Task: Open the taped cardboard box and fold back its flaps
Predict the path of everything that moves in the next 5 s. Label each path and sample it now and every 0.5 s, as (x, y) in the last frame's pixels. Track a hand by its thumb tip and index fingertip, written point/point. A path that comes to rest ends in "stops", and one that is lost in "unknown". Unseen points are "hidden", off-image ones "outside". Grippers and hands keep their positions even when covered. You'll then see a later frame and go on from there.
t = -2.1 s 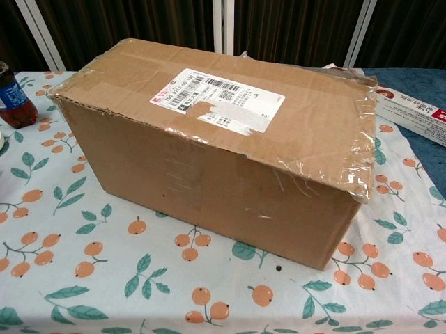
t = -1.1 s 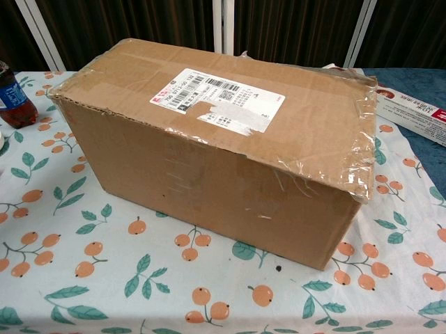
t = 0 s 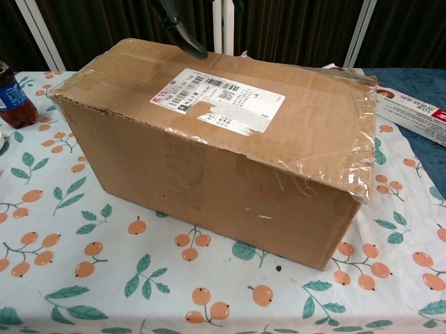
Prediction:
brown cardboard box: (220, 144) (220, 144) (221, 141) (224, 127) (227, 124) (220, 144) (216, 155) stops
left robot hand: (205, 56)/(242, 11) (218, 68)/(242, 44) (219, 70)/(245, 49) (206, 45)/(238, 19) (155, 1)/(192, 0) outside outside outside outside outside outside
right robot hand: outside outside outside outside outside outside outside outside (328, 64)/(282, 2) (260, 125)/(204, 21) (242, 145)/(193, 49)

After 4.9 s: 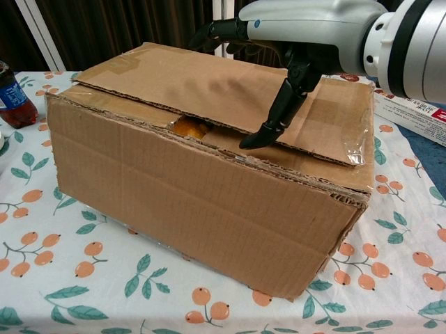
brown cardboard box: (216, 155) (216, 155) (222, 146) (232, 127) (233, 126) (228, 138) (227, 141) (227, 141) (226, 140) (218, 134) (218, 136)
right robot hand: (242, 145)/(192, 46) (242, 147)/(198, 60) (263, 104)/(222, 14) (314, 8)/(279, 0) outside outside (238, 83)/(187, 4) (229, 94)/(179, 18) (206, 73)/(172, 5) outside outside

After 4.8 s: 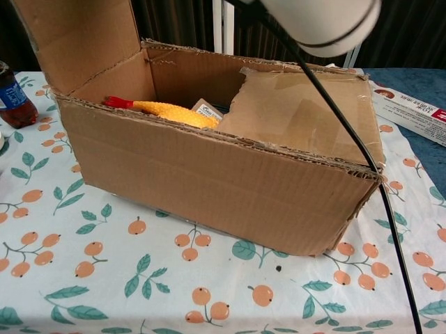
brown cardboard box: (213, 132) (224, 141) (224, 141) (224, 141) (224, 141) (225, 141) (228, 138) (234, 140) (243, 138) (241, 140) (237, 143)
right robot hand: outside outside outside (254, 59)/(202, 73) (253, 72)/(208, 90) (261, 70)/(227, 91) (282, 22)/(248, 48) outside outside outside outside

